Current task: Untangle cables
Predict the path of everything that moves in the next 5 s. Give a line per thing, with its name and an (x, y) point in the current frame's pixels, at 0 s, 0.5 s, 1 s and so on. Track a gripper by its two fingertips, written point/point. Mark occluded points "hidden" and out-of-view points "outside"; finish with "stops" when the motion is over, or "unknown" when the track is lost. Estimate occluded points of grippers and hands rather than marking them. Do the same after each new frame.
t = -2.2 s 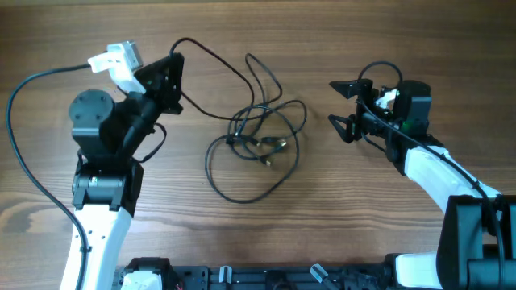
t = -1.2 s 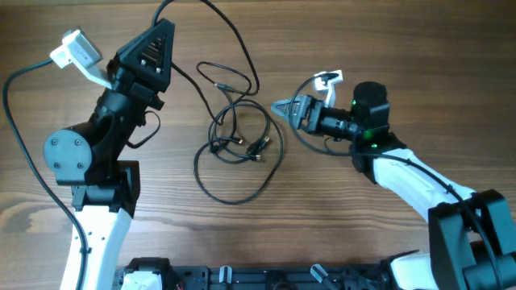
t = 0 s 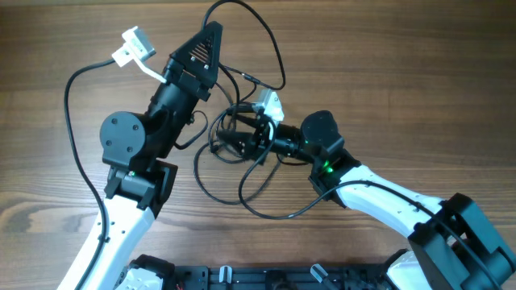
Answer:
thick black cable: (244, 77) (225, 72) (216, 75) (232, 68) (260, 55) (278, 56) (297, 64) (293, 67) (289, 71) (284, 76) (284, 77)
robot's left gripper: (217, 25)/(217, 25) (186, 18)/(186, 18) (161, 29)/(161, 29) (171, 32)/(171, 32) (195, 22)/(195, 22) (222, 27)/(222, 27) (244, 35)/(244, 35) (231, 39)/(231, 39) (223, 53)/(223, 53) (216, 64)/(216, 64) (215, 64)/(215, 64)
robot's right gripper: (218, 131)/(227, 113) (220, 121)/(220, 120) (228, 125)/(228, 124) (290, 63)/(290, 63) (336, 47)/(337, 47) (356, 37)/(356, 37) (378, 52)/(383, 51) (369, 75)/(388, 87) (352, 104)/(369, 124) (334, 115)/(352, 141) (328, 117)/(339, 135)

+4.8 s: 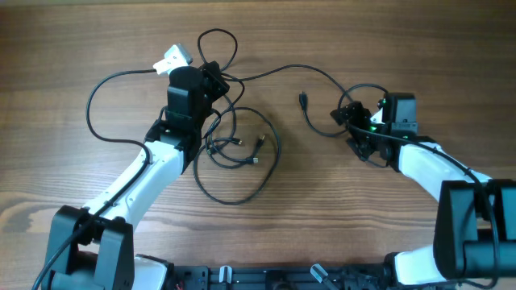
thick black cable: (284, 77) (285, 77) (310, 84) (343, 91) (365, 103) (377, 94) (389, 80) (399, 68) stops
robot's left gripper: (215, 64)/(215, 64) (215, 64)/(215, 64) (220, 68)/(220, 67) (250, 75)/(279, 64) (251, 87)/(280, 76) (264, 94)/(295, 95) (286, 114)/(316, 119) (281, 122)/(311, 126) (271, 117)/(304, 119) (254, 125)/(287, 125) (252, 124)/(287, 125)
robot's right gripper: (333, 114)/(348, 139) (340, 127)/(341, 128) (392, 118)/(392, 118) (434, 116)/(434, 117) (484, 116)/(484, 117) (494, 85)/(494, 86) (514, 46)/(514, 46) outside outside (414, 61)/(433, 85) (377, 74)/(397, 96)

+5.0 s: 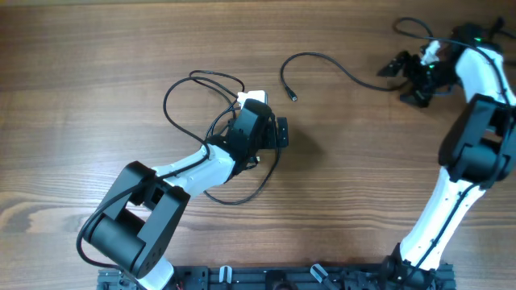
thick black cable: (399, 68) (407, 50) (413, 34) stops
robot's left gripper: (252, 124)/(287, 125) (248, 114)/(283, 113) (246, 112)/(281, 110) (244, 116)/(279, 115) (250, 106)/(286, 105) (198, 127)/(237, 115) (141, 138)/(172, 109) (138, 139)/(168, 109) (138, 141)/(168, 111) (141, 141)/(172, 112) (144, 139)/(174, 110)
robot's right gripper: (377, 74)/(397, 96) (330, 49)/(356, 67) (343, 15)/(369, 31) (348, 27)/(370, 44) (342, 61)/(369, 75) (274, 73)/(303, 63) (243, 94)/(268, 73) (242, 125)/(264, 100) (243, 124)/(261, 98) (251, 126)/(259, 114) (258, 126)/(258, 126)

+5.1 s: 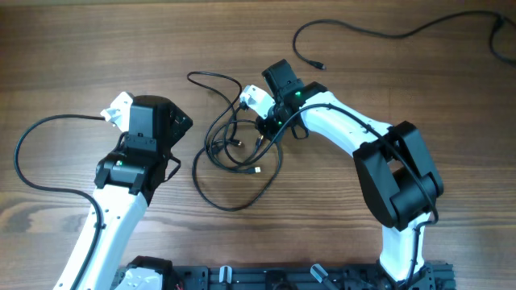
long black USB cable: (237, 166) (246, 148) (277, 155) (286, 159) (286, 159) (285, 158) (283, 157) (285, 156) (286, 155) (285, 157) (273, 155)
robot's left gripper: (144, 139)/(174, 110) (144, 139)/(174, 110) (144, 138)/(174, 109) (157, 165)/(188, 142) (160, 165)/(193, 142) (160, 165)/(193, 142) (165, 162)/(202, 148) (199, 175)/(235, 172) (201, 183)/(235, 176) (220, 180)/(224, 179) (191, 197)/(192, 197)
robot's right gripper: (259, 127)/(259, 127) (264, 107)/(264, 106) (338, 104)/(344, 102) (322, 100)/(352, 86) (298, 122)/(319, 115) (307, 139)/(316, 136) (299, 130)/(300, 130) (307, 102)/(308, 102) (307, 99)/(307, 99) stops

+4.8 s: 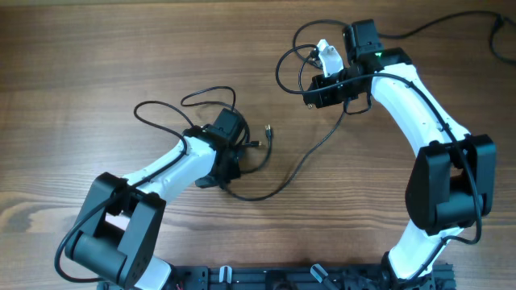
long black USB cable: (283, 159) (258, 151) (232, 143) (305, 122) (371, 112) (389, 101) (399, 100) (407, 100) (408, 101) stops
thin black USB cable: (228, 126) (219, 129) (209, 132) stops
robot's left gripper: (221, 180)/(221, 180) (170, 180)/(170, 180) (151, 158)/(152, 158) (217, 127)/(217, 127) (283, 108)/(283, 108) (284, 99)/(284, 99) (289, 101)/(290, 101) (302, 84)/(302, 83) (306, 84)/(306, 84) (310, 85)/(311, 85) (311, 86)/(312, 85)
robot's right gripper: (307, 98)/(307, 98) (307, 97)/(307, 97) (308, 94)/(309, 94) (383, 56)/(384, 56) (447, 52)/(447, 52) (491, 52)/(491, 53) outside outside outside outside outside

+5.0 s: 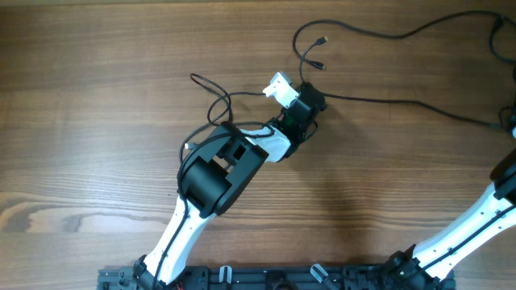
long black USB cable: (411, 102) (421, 107) stops
robot's left gripper: (311, 86)/(312, 85) (315, 89)/(318, 87) (314, 91)/(314, 91) (281, 82)/(318, 68) (187, 120)/(224, 100) (158, 123)/(197, 105) (128, 127)/(162, 101) (122, 127)/(155, 100) stops
robot's right gripper: outside outside outside outside (412, 15)/(431, 34) (285, 88)/(315, 84) (242, 121)/(277, 115) (209, 133)/(243, 130) (194, 131)/(225, 143) (198, 138)/(206, 142) (206, 131)/(214, 136)

